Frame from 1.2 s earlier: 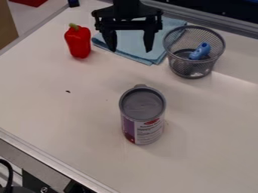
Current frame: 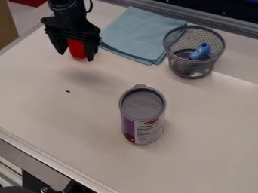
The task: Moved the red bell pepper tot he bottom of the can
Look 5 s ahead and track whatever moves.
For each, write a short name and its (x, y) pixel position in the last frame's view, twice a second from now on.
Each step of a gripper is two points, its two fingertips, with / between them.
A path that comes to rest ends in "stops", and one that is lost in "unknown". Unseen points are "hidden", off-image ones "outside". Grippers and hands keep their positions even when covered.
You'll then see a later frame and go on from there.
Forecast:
red bell pepper: (78, 41) (78, 41) (78, 41) (78, 41) (77, 40) (78, 40) (78, 54) (74, 80) (70, 106) (90, 125) (102, 136)
black robot gripper: (62, 54)/(90, 61) (60, 45)/(88, 51) (58, 37)/(87, 43) (58, 36)/(87, 41) (59, 38)/(87, 43) (61, 41)/(88, 45) (63, 54)/(86, 60) (65, 77)/(78, 89) (67, 101)/(71, 118) (83, 120)/(88, 138) (94, 128)/(99, 146)

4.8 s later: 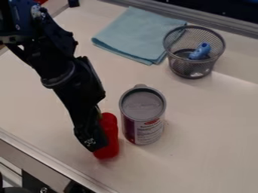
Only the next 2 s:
red bell pepper: (102, 135) (103, 137) (105, 138) stops
black robot gripper: (94, 131)/(98, 149) (95, 124)/(100, 141) (96, 117)/(101, 133) (94, 95)/(106, 107) (91, 63)/(113, 70)

